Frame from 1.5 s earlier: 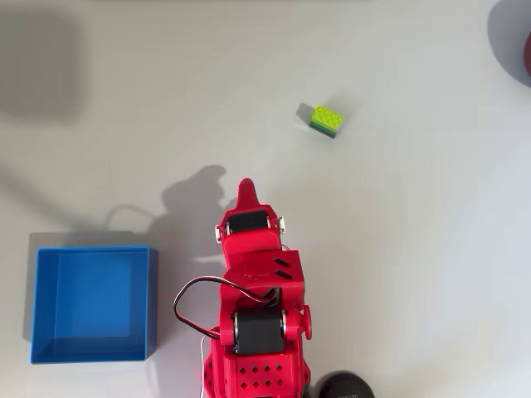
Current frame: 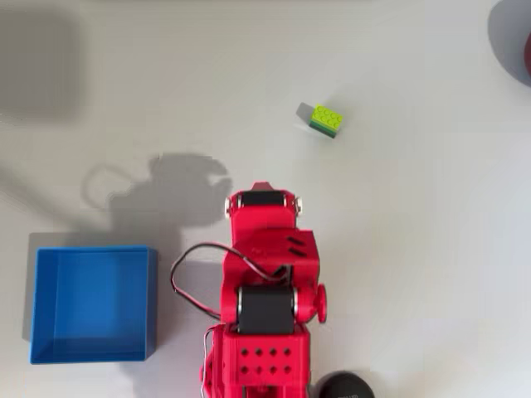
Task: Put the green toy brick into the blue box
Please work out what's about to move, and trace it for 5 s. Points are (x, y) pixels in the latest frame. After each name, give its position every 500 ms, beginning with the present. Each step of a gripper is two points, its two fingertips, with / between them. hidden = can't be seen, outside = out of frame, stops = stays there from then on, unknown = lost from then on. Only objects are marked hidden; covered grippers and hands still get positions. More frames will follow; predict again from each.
green toy brick: (326, 121) (326, 121) hidden hidden hidden hidden hidden hidden hidden hidden (99, 292)
red robot gripper: (261, 182)/(261, 201) (287, 116)/(284, 161) (312, 99)/(305, 147) (324, 99)/(316, 141) (330, 103)/(322, 138) (324, 109)/(318, 132) (292, 100)/(288, 124) (232, 135)/(235, 156) (133, 234)/(148, 248) (84, 290)/(105, 300) (73, 289)/(105, 302)

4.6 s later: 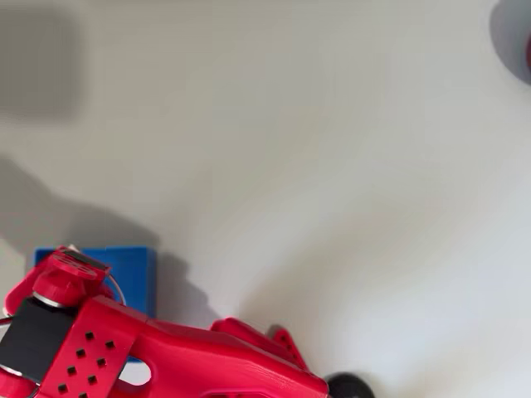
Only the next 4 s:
green toy brick: hidden (99, 292) (129, 301) hidden (129, 301) stops
red robot gripper: (81, 295)/(102, 304) (71, 288)/(106, 301) (69, 287)/(106, 301) (106, 220)/(132, 242) (195, 150)/(205, 179) (239, 165)/(242, 189) (243, 198)/(245, 213) (247, 196)/(248, 211) (246, 192)/(247, 208)

